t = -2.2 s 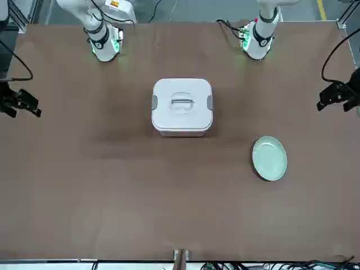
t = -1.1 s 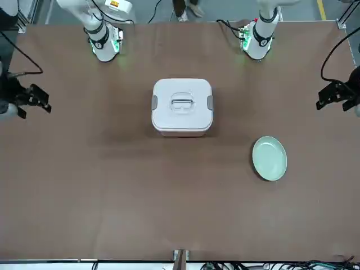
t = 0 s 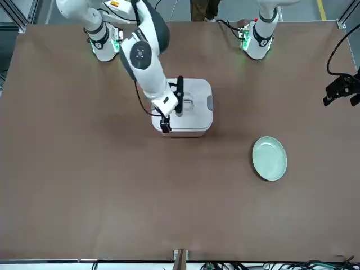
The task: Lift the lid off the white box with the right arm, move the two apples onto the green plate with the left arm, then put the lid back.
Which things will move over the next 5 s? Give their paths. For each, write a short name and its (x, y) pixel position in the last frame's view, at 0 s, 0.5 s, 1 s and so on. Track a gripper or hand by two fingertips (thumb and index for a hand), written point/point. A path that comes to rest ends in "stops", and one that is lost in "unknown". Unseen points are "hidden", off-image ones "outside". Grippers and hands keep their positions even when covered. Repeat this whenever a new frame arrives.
white box lid: (182, 104) (182, 104) (182, 104) (182, 104) (182, 104) (182, 104) (183, 104) (174, 109) (144, 129) (123, 136) (113, 128)
left gripper: (173, 113)/(167, 132) (176, 106)/(171, 125) (179, 100)/(175, 117) (179, 101)/(175, 118) (181, 100)/(177, 117) (181, 100)/(178, 110) (181, 100)/(179, 106) (172, 104)/(169, 109) (141, 125)/(137, 130) (119, 133)/(116, 137) (110, 126)/(108, 130)
right gripper: (325, 106)/(353, 106) (326, 104)/(354, 104) (328, 102)/(356, 102) (331, 101)/(359, 101) (330, 101)/(358, 101) (330, 99)/(358, 99) (330, 98)/(359, 98) (334, 92)/(359, 92) (324, 85)/(351, 87) (286, 85)/(313, 87) (235, 88)/(259, 89)

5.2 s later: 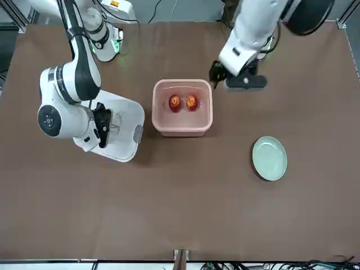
white box lid: (109, 125) (111, 118) (108, 117) (106, 117) stops
red-yellow apple: (192, 103) (192, 103) (192, 103) (192, 103) (193, 103) (193, 104) (192, 104) (191, 105) (201, 112) (212, 122) (232, 135)
left gripper: (107, 123)/(105, 127) (107, 117)/(105, 121) (104, 116)/(102, 120) stops
right gripper: (214, 89)/(237, 90) (186, 106)/(202, 107) (182, 99)/(199, 99) (184, 101)/(200, 101) (185, 103)/(200, 102) (185, 104)/(200, 103) (185, 104)/(199, 104) (185, 105)/(198, 104) (194, 112)/(207, 112) (206, 120)/(219, 122) (226, 133)/(239, 137)

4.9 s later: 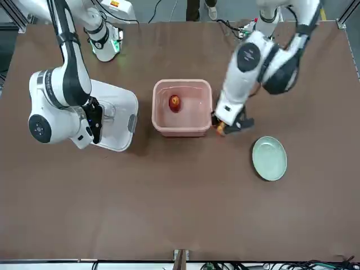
red-yellow apple: (222, 129) (261, 156) (277, 169) (281, 172) (282, 173) (281, 169) stops
right gripper: (215, 127)/(228, 130) (254, 153)/(269, 158) (270, 166)/(285, 171) (275, 169)/(289, 174) (273, 169)/(290, 174) (266, 165)/(289, 171) (228, 143)/(249, 146) (190, 120)/(208, 121) (166, 105)/(183, 105) (165, 102)/(182, 102) (167, 101)/(183, 101)

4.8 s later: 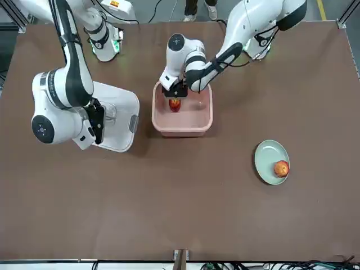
white box lid: (107, 116) (107, 115) (106, 118) (105, 119) (104, 121) (104, 124) (106, 123) (108, 122) (117, 118) (131, 110) (153, 98)
dark red apple: (175, 103) (175, 103) (175, 104) (175, 105) (175, 104) (174, 104) (185, 105) (198, 107) (231, 132) (263, 158) (269, 162)
left gripper: (104, 115)/(102, 119) (104, 115)/(102, 119) (103, 115)/(102, 120) (103, 116)/(102, 121) (102, 118)/(102, 122) (102, 120)/(102, 124) (104, 120)/(104, 124) (106, 119)/(106, 123) (116, 114)/(115, 119) (130, 107)/(129, 112) (152, 97)/(150, 102)
right gripper: (166, 100)/(183, 100) (167, 103)/(182, 103) (168, 105)/(182, 105) (168, 105)/(181, 105) (168, 105)/(181, 105) (168, 105)/(181, 105) (178, 106)/(192, 107) (192, 107)/(205, 109) (224, 131)/(238, 135) (255, 157)/(270, 161) (262, 162)/(276, 165)

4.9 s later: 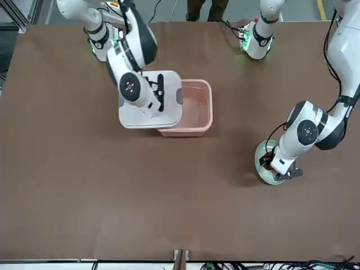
white box lid: (150, 100) (164, 94) (171, 97) (175, 99) (178, 101) (182, 103) (183, 104) stops
left gripper: (149, 97)/(148, 102) (161, 96)/(160, 103) (169, 99)/(168, 106) (174, 101)/(172, 108) (177, 102)/(175, 109) (181, 103)/(179, 111) (182, 104)/(180, 112) (182, 104)/(180, 112) (182, 105)/(180, 112) (182, 105)/(180, 114) (181, 103)/(179, 117)
right gripper: (262, 163)/(277, 165) (260, 159)/(274, 161) (260, 159)/(276, 161) (262, 159)/(280, 162) (267, 159)/(287, 163) (271, 159)/(293, 164) (278, 146)/(302, 151) (288, 123)/(314, 127) (297, 101)/(325, 104) (305, 88)/(333, 90) (310, 87)/(338, 88)
hand on the left: outside outside outside outside outside (183, 2)/(181, 3) (185, 3)/(182, 4) (187, 4)/(184, 6) stops

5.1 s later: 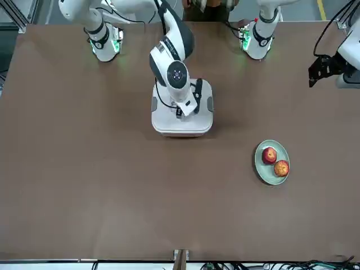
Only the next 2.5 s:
left gripper: (181, 102)/(179, 118) (176, 103)/(171, 120) (121, 137)/(107, 153) (97, 127)/(78, 139) (72, 117)/(48, 125) (52, 109)/(25, 114)
hand on the left: (188, 6)/(186, 8) (186, 4)/(183, 6) (171, 6)/(168, 8) (167, 9)/(164, 11) (163, 11)/(160, 13) (160, 13)/(157, 15)
hand on the right: (234, 4)/(236, 6) (231, 6)/(232, 8) (217, 8)/(219, 10) (212, 12)/(214, 14) (207, 16)/(209, 18) (204, 19)/(205, 21)

